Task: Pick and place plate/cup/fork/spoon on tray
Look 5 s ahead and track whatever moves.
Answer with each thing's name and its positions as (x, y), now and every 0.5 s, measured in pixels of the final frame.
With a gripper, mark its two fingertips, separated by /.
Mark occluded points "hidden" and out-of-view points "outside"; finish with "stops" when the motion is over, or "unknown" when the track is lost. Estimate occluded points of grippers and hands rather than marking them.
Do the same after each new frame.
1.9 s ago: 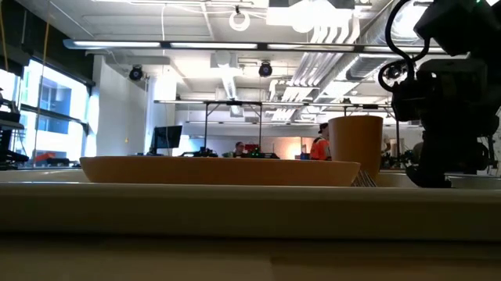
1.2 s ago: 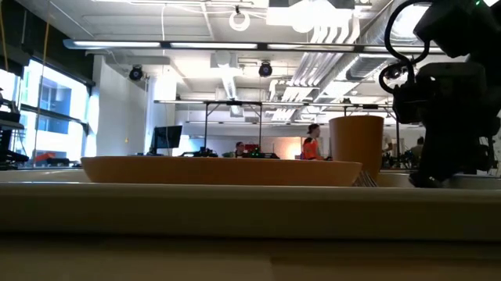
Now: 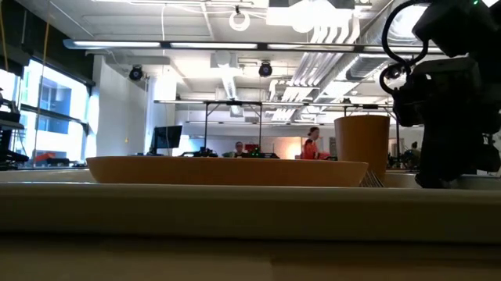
robot's left gripper: outside outside outside outside outside outside outside outside outside outside (120, 7)/(120, 7)
robot's right gripper: (421, 173)/(429, 187) (409, 147)/(417, 161) outside/(352, 15) outside outside outside outside outside outside outside outside

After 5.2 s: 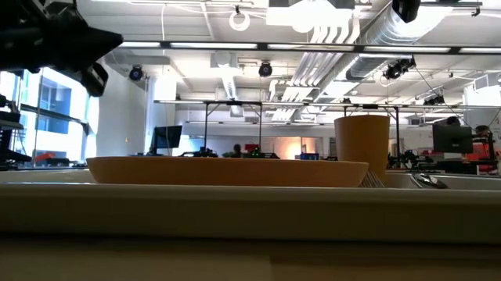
robot's left gripper: (123, 38)/(123, 38) (117, 48)/(117, 48) stops
robot's right gripper: outside outside outside outside (429, 5)/(429, 5) (416, 40)/(416, 40) (419, 50)/(419, 50) stops

